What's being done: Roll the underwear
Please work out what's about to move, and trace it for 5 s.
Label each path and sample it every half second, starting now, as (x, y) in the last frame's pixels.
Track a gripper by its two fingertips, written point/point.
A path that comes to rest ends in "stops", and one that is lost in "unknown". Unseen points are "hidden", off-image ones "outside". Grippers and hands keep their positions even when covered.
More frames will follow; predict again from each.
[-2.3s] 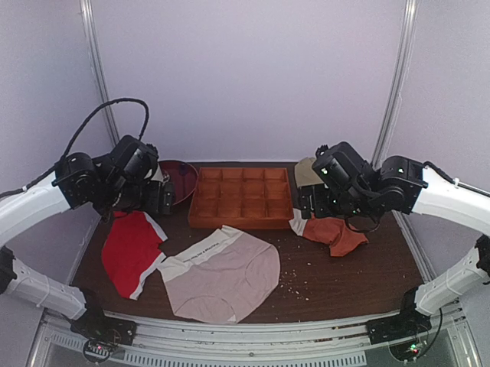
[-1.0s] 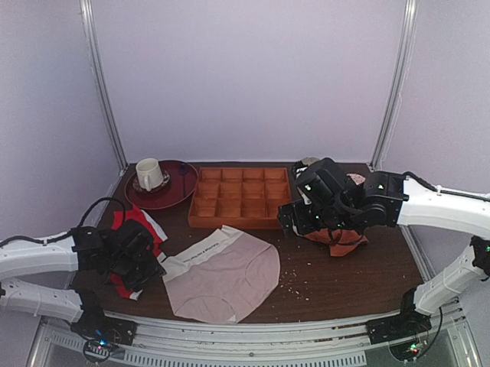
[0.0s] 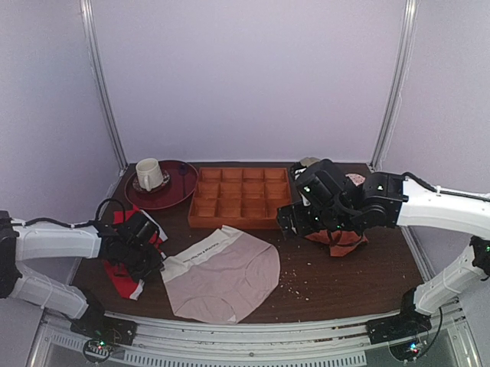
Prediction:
pale pink underwear with white waistband: (222, 275) (222, 275) (222, 275) (222, 275) (222, 275) (222, 275) (222, 275) (221, 277) (224, 278) (229, 274) (235, 270)
left gripper: (157, 272)/(165, 264) (160, 269)/(165, 263) (162, 266)/(165, 263) (162, 268)/(164, 265) (163, 268)/(165, 266) (163, 267)/(165, 265) (163, 267)/(165, 265) (163, 264)/(165, 261) (177, 251)/(180, 249) (196, 239)/(200, 237) (214, 229)/(217, 227)
right gripper: (284, 238)/(299, 237) (249, 263)/(263, 267) (207, 292)/(220, 303) (176, 314)/(188, 324) (172, 315)/(183, 324) (173, 316)/(179, 322) (174, 316)/(178, 320) (180, 314)/(183, 317) (204, 307)/(207, 310) (229, 292)/(232, 294) (250, 275)/(253, 275)

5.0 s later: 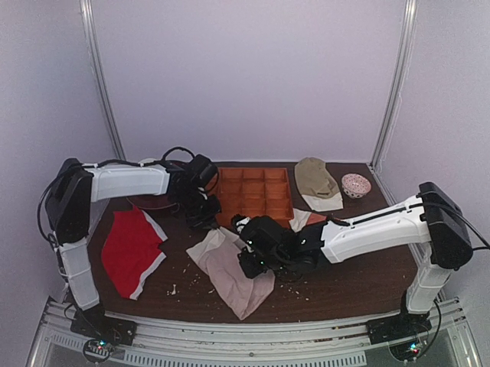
left gripper: (214, 229)/(217, 227) (216, 229)/(219, 227) (217, 229)/(220, 228) (217, 229)/(221, 228) (215, 227)/(224, 224) (211, 225)/(227, 221) (212, 227)/(230, 221) (212, 232)/(230, 224) (206, 239)/(225, 233) (201, 253)/(217, 248) (200, 257)/(215, 253)
right gripper: (250, 275)/(253, 276) (253, 269)/(256, 269) (256, 266)/(259, 266) (257, 264)/(261, 264) (257, 258)/(263, 262) (257, 252)/(265, 259) (257, 249)/(267, 258) (257, 250)/(268, 259) (257, 253)/(268, 263) (257, 260)/(267, 269) (255, 261)/(265, 269)

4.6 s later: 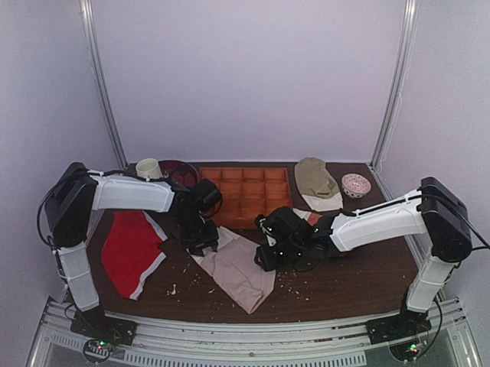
pale pink underwear with white waistband: (235, 267) (235, 267) (236, 266) (238, 265) (239, 265) (238, 265) (237, 266) (228, 271) (222, 274) stops
left gripper: (200, 256)/(216, 251) (200, 258)/(215, 253) (199, 256)/(215, 251) (199, 255)/(215, 250) (199, 255)/(215, 250) (197, 259)/(212, 254) (195, 263)/(210, 258) (183, 267)/(199, 263) (186, 257)/(204, 252) (193, 245)/(212, 238) (193, 246)/(213, 240)
right gripper: (256, 261)/(267, 271) (255, 261)/(264, 268) (259, 258)/(266, 263) (264, 254)/(269, 257) (265, 259)/(269, 262) (257, 276)/(264, 281) (250, 292)/(260, 301) (245, 302)/(255, 311) (247, 272)/(258, 280) (247, 247)/(259, 254) (242, 249)/(254, 256)

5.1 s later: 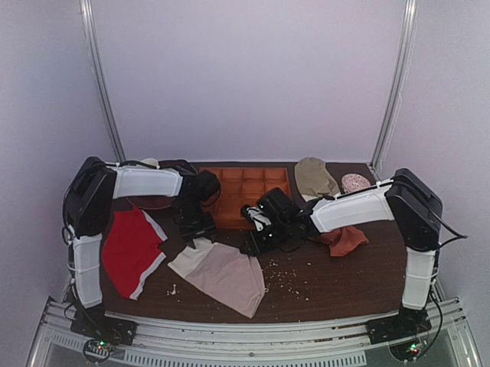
pale pink underwear with white waistband: (220, 274) (220, 274) (220, 274) (220, 274) (220, 276) (220, 278) (221, 281) (222, 284) (222, 289) (221, 293) (218, 296)
left gripper: (193, 248)/(214, 242) (194, 245)/(212, 239) (194, 244)/(209, 238) (196, 243)/(202, 240) (199, 242)/(203, 240) (200, 243)/(203, 241) (199, 245)/(202, 243) (198, 247)/(201, 245) (194, 253)/(197, 252) (190, 258)/(193, 257) (189, 261)/(192, 259)
right gripper: (241, 250)/(253, 256) (241, 252)/(252, 257) (241, 254)/(251, 258) (242, 256)/(249, 259) (245, 258)/(250, 261) (246, 263)/(250, 266) (246, 271)/(250, 273) (245, 277)/(249, 280) (239, 294)/(243, 296) (234, 304)/(238, 307) (230, 313)/(234, 315)

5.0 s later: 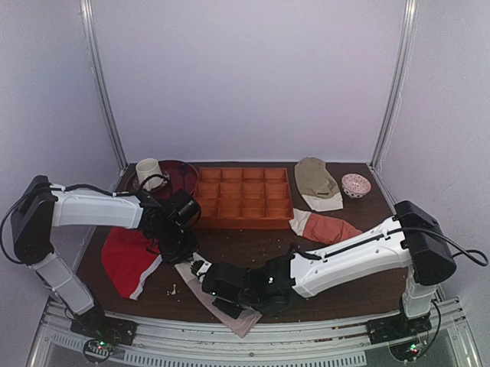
left gripper: (189, 261)/(192, 259) (188, 262)/(191, 261) (186, 264)/(189, 262) (186, 265)/(190, 263) (181, 267)/(190, 262) (178, 269)/(190, 263) (178, 272)/(188, 268) (182, 272)/(189, 269) (183, 272)/(188, 270) (198, 255)/(201, 253) (206, 245)/(209, 243)
right gripper: (230, 313)/(234, 316) (228, 317)/(232, 319) (226, 320)/(230, 323) (224, 325)/(228, 328) (223, 329)/(229, 332) (223, 330)/(230, 334) (223, 330)/(230, 334) (223, 330)/(230, 334) (225, 331)/(229, 334) (230, 321)/(234, 323) (239, 303)/(243, 305)

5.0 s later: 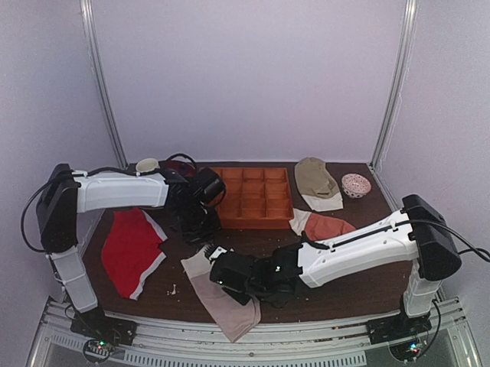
pale pink underwear with white waistband: (223, 293) (221, 297) (219, 299) (219, 300) stops
left gripper: (207, 245)/(210, 243) (196, 257)/(200, 255) (189, 264)/(193, 263) (189, 266)/(193, 264) (187, 267)/(194, 264) (185, 270)/(197, 264) (185, 270)/(197, 265) (183, 261)/(197, 257) (186, 262)/(202, 258) (188, 266)/(204, 262) (188, 270)/(205, 266)
right gripper: (240, 301)/(244, 304) (231, 319)/(234, 321) (226, 325)/(230, 327) (224, 327)/(229, 330) (221, 328)/(227, 331) (214, 327)/(222, 332) (212, 331)/(221, 337) (215, 323)/(228, 330) (222, 321)/(236, 330) (231, 324)/(244, 333) (238, 326)/(250, 336)

